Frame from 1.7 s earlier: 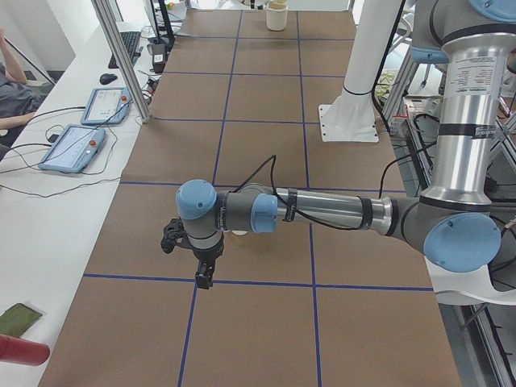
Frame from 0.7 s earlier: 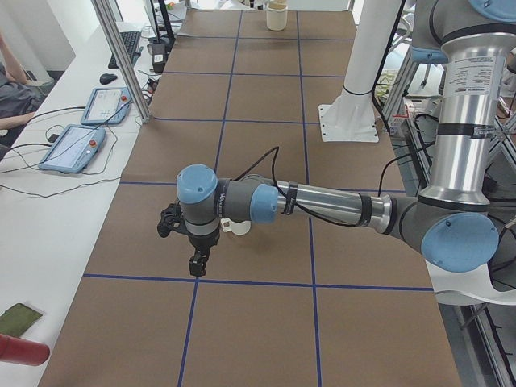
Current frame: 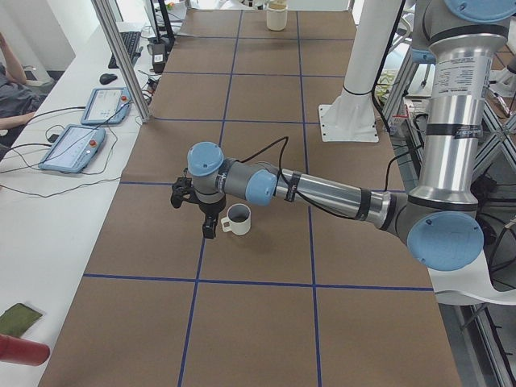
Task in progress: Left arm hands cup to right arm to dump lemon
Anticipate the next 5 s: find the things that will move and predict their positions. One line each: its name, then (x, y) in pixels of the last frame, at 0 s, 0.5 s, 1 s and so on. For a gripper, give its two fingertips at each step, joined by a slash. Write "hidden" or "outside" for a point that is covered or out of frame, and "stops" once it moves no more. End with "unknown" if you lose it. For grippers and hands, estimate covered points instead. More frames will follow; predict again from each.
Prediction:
white mug: (238, 219) (238, 219) (238, 219) (238, 219) (237, 214) (235, 210) (215, 179) (204, 150) (203, 123) (206, 111) (210, 103)
robot's left gripper: (211, 236)/(218, 211) (226, 229)/(228, 206) (235, 230)/(236, 208) (239, 234)/(240, 213) (240, 233)/(241, 220) (237, 217)/(237, 216) (216, 186)/(215, 185) (200, 147)/(200, 147) (207, 122)/(206, 121) (208, 113)/(208, 112) (214, 100)/(214, 99)
robot's right gripper: (250, 8)/(249, 2) (251, 9)/(249, 3) (250, 9)/(248, 3) (250, 9)/(247, 3) (250, 9)/(247, 3) (247, 8)/(245, 3) (237, 11)/(232, 5) (226, 31)/(220, 24) (225, 55)/(218, 48) (234, 63)/(224, 58) (242, 80)/(231, 72)

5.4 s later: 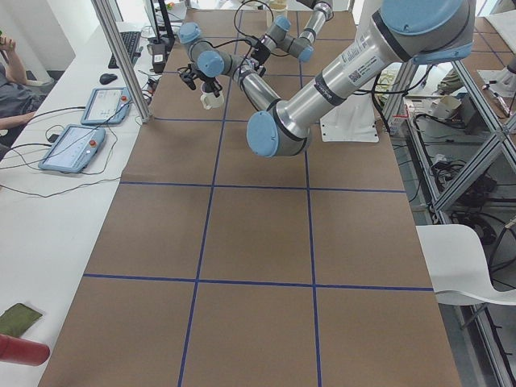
white mug: (212, 97) (223, 90) (231, 88) (235, 86) (237, 85) (239, 83) (239, 83) (232, 65) (222, 43) (212, 21) hidden
robot's left gripper: (218, 96)/(217, 96) (227, 90)/(227, 89) (236, 89)/(235, 88) (240, 86)/(240, 86) (242, 84)/(242, 83) (243, 82)/(243, 81) (244, 82)/(243, 80) (243, 81)/(234, 70) (226, 78)/(216, 64) (220, 85)/(210, 71) (217, 86)/(207, 72)
robot's right gripper: (246, 85)/(234, 77) (246, 86)/(235, 78) (245, 87)/(234, 78) (245, 87)/(234, 79) (245, 88)/(234, 80) (245, 88)/(233, 80) (244, 89)/(234, 82) (244, 90)/(235, 82) (230, 75)/(223, 66) (213, 35)/(211, 25) (232, 15)/(231, 6)

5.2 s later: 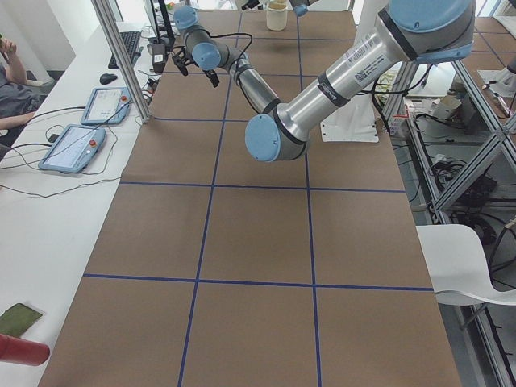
robot's left gripper: (215, 86)/(205, 72) (211, 88)/(202, 73) (210, 89)/(201, 73) (209, 88)/(200, 72) (207, 86)/(198, 70) (204, 85)/(195, 69) (204, 85)/(195, 68) (204, 84)/(195, 68) (204, 83)/(195, 66) (204, 82)/(195, 65) (205, 78)/(196, 62)
robot's right gripper: (242, 9)/(241, 1) (259, 5)/(258, 2) (268, 2)/(267, 3) outside/(270, 4) outside/(273, 5) outside/(274, 3) outside/(275, 1) outside outside outside outside

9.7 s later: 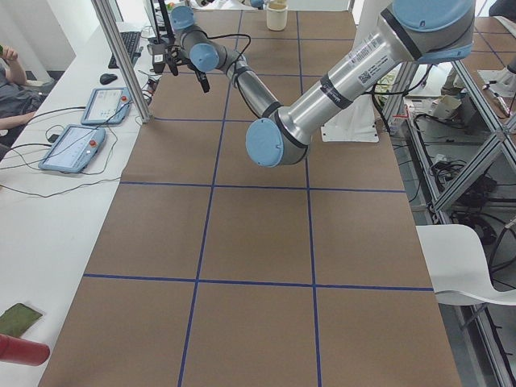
robot's left gripper: (206, 92)/(199, 75) (207, 91)/(200, 74) (211, 88)/(205, 72) (221, 83)/(216, 66) (228, 81)/(225, 64) (228, 82)/(226, 64) (226, 81)/(225, 63) (225, 79)/(224, 63) (226, 77)/(225, 65) (228, 76)/(227, 68) (228, 75)/(227, 70)
robot's right gripper: (201, 4)/outside (203, 43)/(199, 30) (215, 66)/(211, 52) (223, 74)/(220, 60) stops

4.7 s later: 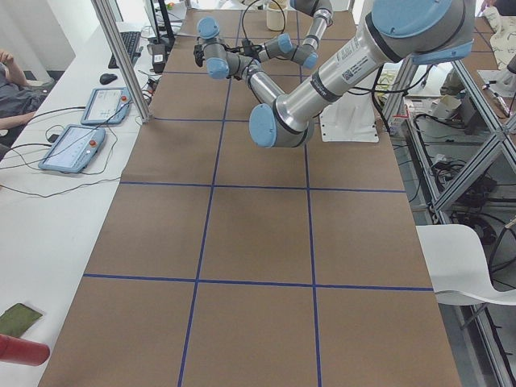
white mug: hidden hidden hidden hidden hidden (185, 72) (167, 86) (148, 109) (156, 142) (192, 189) (220, 205)
robot's left gripper: (228, 76)/(227, 68) (227, 75)/(227, 70) (225, 73)/(225, 72) (225, 73)/(225, 73) (221, 72)/(221, 71) (201, 73)/(201, 72) (172, 90)/(172, 89) (146, 115)/(146, 114) (150, 158)/(150, 157) (189, 194)/(190, 193) (222, 215)/(222, 214)
robot's right gripper: (224, 78)/(220, 63) (224, 78)/(220, 63) (224, 78)/(221, 63) (225, 78)/(221, 62) (226, 79)/(222, 62) (226, 79)/(221, 62) (219, 74)/(214, 58) (206, 55)/(200, 41) (210, 34)/(204, 24) (223, 24)/(218, 16) (236, 19)/(232, 11)

